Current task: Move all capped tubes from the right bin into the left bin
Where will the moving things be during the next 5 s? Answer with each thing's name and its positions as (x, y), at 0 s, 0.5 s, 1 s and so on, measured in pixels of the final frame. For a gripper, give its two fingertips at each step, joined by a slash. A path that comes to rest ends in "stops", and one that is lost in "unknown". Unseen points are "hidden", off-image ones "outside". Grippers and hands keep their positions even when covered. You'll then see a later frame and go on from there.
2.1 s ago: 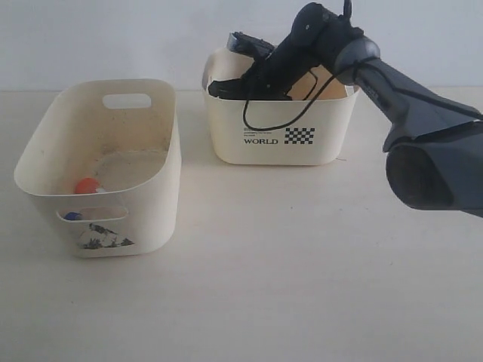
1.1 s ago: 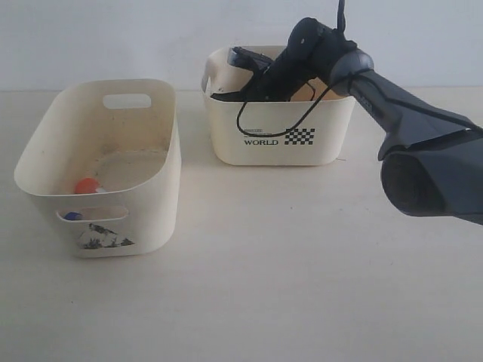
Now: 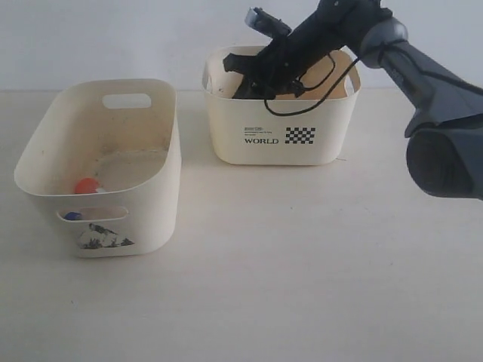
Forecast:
cream bin with WORLD print: (281, 107) (279, 108) (284, 122) (285, 124) (285, 124) (285, 124) (283, 125) stops
clear tube with blue cap: hidden hidden hidden hidden hidden hidden hidden hidden (282, 55) (301, 59) (230, 105)
robot's right gripper: (233, 104)/(233, 104) (214, 139)/(214, 139) (236, 134)/(236, 134) (245, 91)/(247, 91) (254, 78)/(279, 80) (263, 102)/(300, 105) (230, 156)/(265, 161) (238, 156)/(256, 157) (260, 82)/(278, 83) (305, 64)/(325, 64) (223, 86)/(240, 91)

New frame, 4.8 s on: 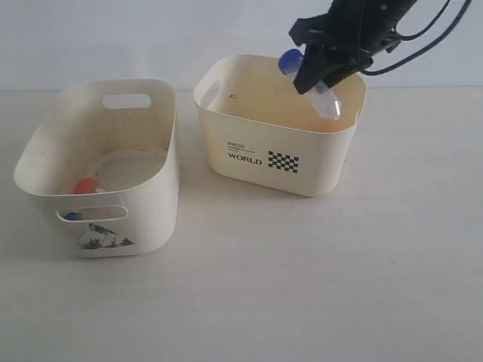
clear tube with blue cap: (310, 84) (137, 129) (107, 149) (126, 155) (135, 155) stops
robot's right gripper: (291, 86)/(309, 86) (116, 136)/(135, 134) (74, 135)/(106, 127) (165, 124)/(165, 124) (298, 74)/(298, 74) (295, 98)/(295, 98) (271, 89)/(271, 89) (256, 115)/(256, 115) (289, 132)/(289, 132) (314, 135)/(314, 135) (304, 142)/(334, 127)

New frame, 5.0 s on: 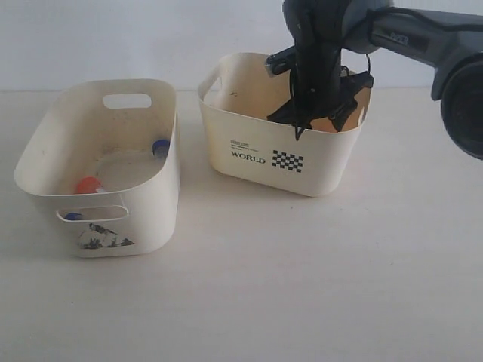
cream bin with WORLD print: (284, 124) (291, 122) (299, 124) (302, 126) (302, 126) (302, 126) (305, 129) stops
clear tube with orange cap: hidden hidden hidden hidden (318, 111) (318, 91) (238, 120) (169, 150) (116, 181) (98, 193) (103, 196)
robot's right gripper: (304, 142)/(334, 127) (303, 147)/(334, 133) (318, 171)/(348, 157) (317, 169)/(335, 163) (298, 123)/(317, 118) (325, 95)/(346, 88) (215, 99)/(239, 94) (99, 121)/(124, 113) (75, 130)/(107, 121) (178, 111)/(178, 111) (295, 65)/(295, 65)

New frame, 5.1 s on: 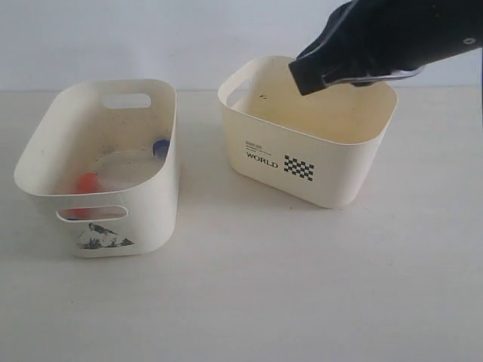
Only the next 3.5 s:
robot's right gripper: (303, 61)/(303, 61) outside outside outside outside stops

